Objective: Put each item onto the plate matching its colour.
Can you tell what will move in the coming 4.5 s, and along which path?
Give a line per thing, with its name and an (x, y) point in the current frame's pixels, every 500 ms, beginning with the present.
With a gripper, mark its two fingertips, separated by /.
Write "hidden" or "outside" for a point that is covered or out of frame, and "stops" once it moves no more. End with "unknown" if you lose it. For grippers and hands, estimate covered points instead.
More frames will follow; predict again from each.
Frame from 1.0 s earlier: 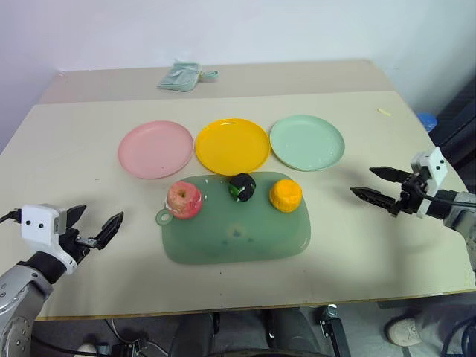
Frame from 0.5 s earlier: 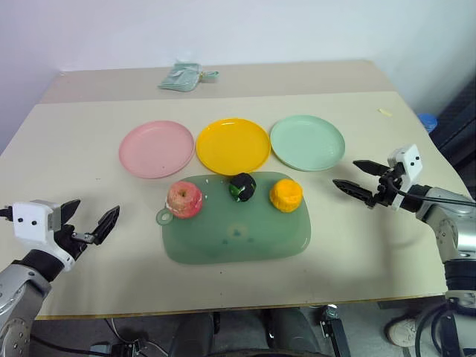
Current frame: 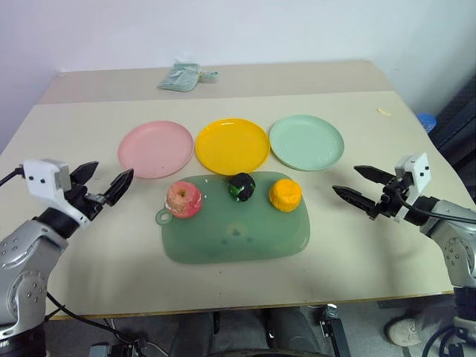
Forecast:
red apple: (184, 199) (184, 199) (175, 161) (159, 144) (162, 144) (163, 144) (161, 145) (157, 146) (154, 147) (158, 145)
dark mangosteen with green leaves: (242, 187) (242, 187) (242, 187) (242, 187) (246, 174) (250, 159) (290, 136) (311, 143) (309, 143) (313, 143)
yellow-orange fruit: (286, 195) (286, 195) (286, 195) (286, 195) (286, 195) (288, 195) (287, 194) (283, 193) (246, 147) (221, 145)
left gripper: (98, 161)/(133, 169) (176, 182)/(196, 206) (162, 151)/(187, 164) (147, 135)/(171, 140) (150, 158)/(173, 170) (164, 194)/(186, 218) (184, 214)/(204, 243) (195, 219)/(213, 251) (156, 193)/(182, 216) (134, 194)/(166, 210)
right gripper: (332, 187)/(353, 167) (310, 201)/(327, 173) (291, 213)/(306, 181) (260, 196)/(277, 165) (246, 181)/(261, 156) (243, 165)/(254, 146) (270, 162)/(283, 141) (276, 205)/(289, 178) (233, 158)/(251, 137) (229, 136)/(251, 117)

